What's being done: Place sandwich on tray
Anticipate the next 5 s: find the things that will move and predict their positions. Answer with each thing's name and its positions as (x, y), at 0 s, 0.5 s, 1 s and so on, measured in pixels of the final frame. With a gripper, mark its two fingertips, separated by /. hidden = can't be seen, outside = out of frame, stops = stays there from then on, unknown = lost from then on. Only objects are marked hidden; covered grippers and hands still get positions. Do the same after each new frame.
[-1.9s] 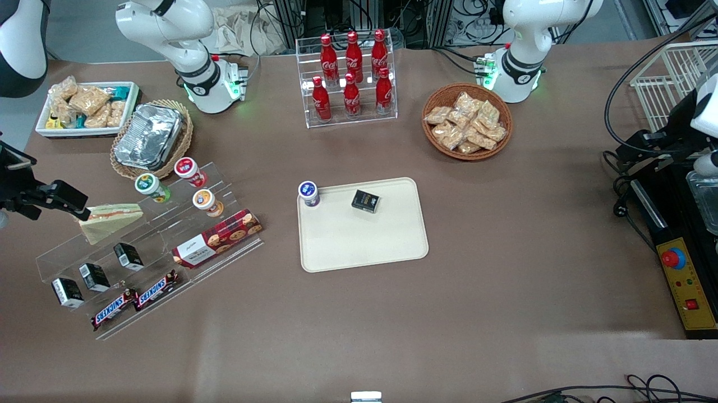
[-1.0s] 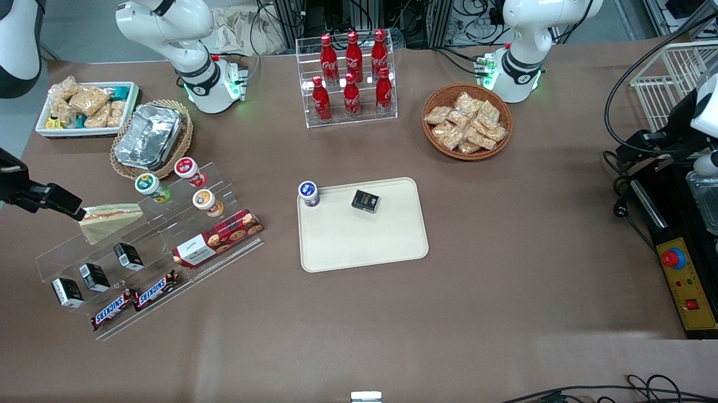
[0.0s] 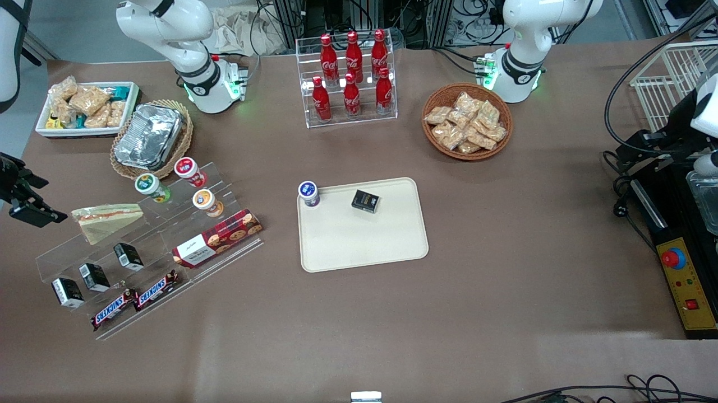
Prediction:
triangular sandwich: (105, 221) (105, 221) (105, 221) (105, 221) (105, 221) (105, 221) (105, 221) (105, 221) (105, 222) (101, 224) (66, 227)
gripper: (46, 187)/(63, 218) (60, 195)/(70, 227) (84, 201)/(94, 231) (87, 200)/(96, 229) (97, 202)/(105, 229) (98, 206)/(104, 233) (101, 210)/(107, 232) (102, 211)/(107, 231) (104, 213)/(108, 230) (102, 218)/(104, 228) (54, 220)/(58, 231)

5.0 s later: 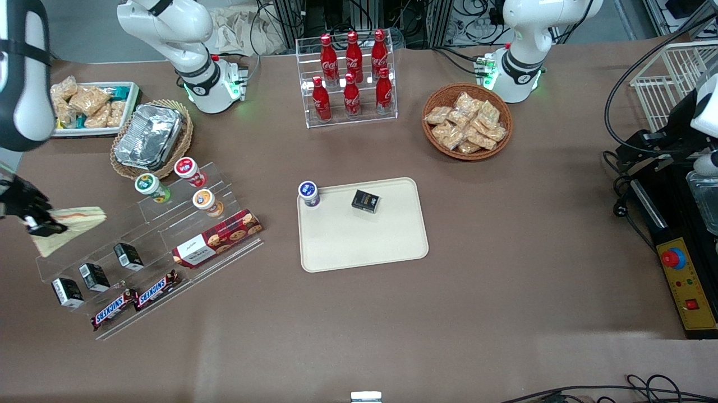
triangular sandwich: (66, 227) (65, 225) (146, 223) (226, 228) (293, 244) (336, 251) (348, 256) (353, 249) (359, 244) stops
gripper: (59, 221)/(63, 231) (58, 218)/(66, 228) (138, 214)/(151, 219) (217, 210)/(233, 210) (279, 236)/(292, 228) (317, 250)/(326, 240) (336, 262)/(341, 248) (347, 258)/(349, 244) (359, 253)/(361, 237) (362, 259)/(364, 233) (349, 255)/(356, 227)

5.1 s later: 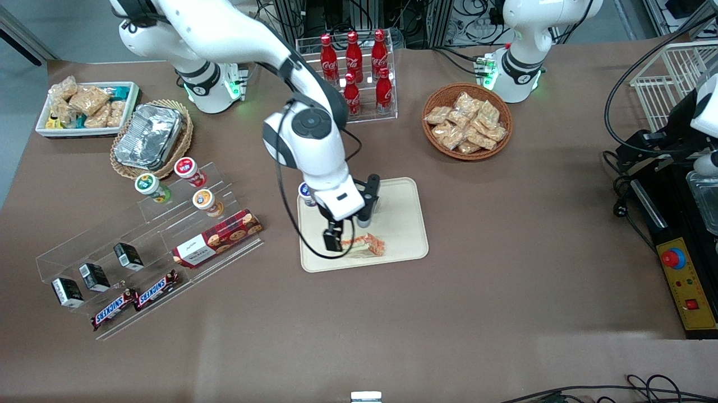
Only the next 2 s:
gripper: (338, 250)/(347, 220) (266, 235)/(297, 212) (151, 256)/(194, 245) (62, 205)/(105, 203) (57, 186)/(101, 185)

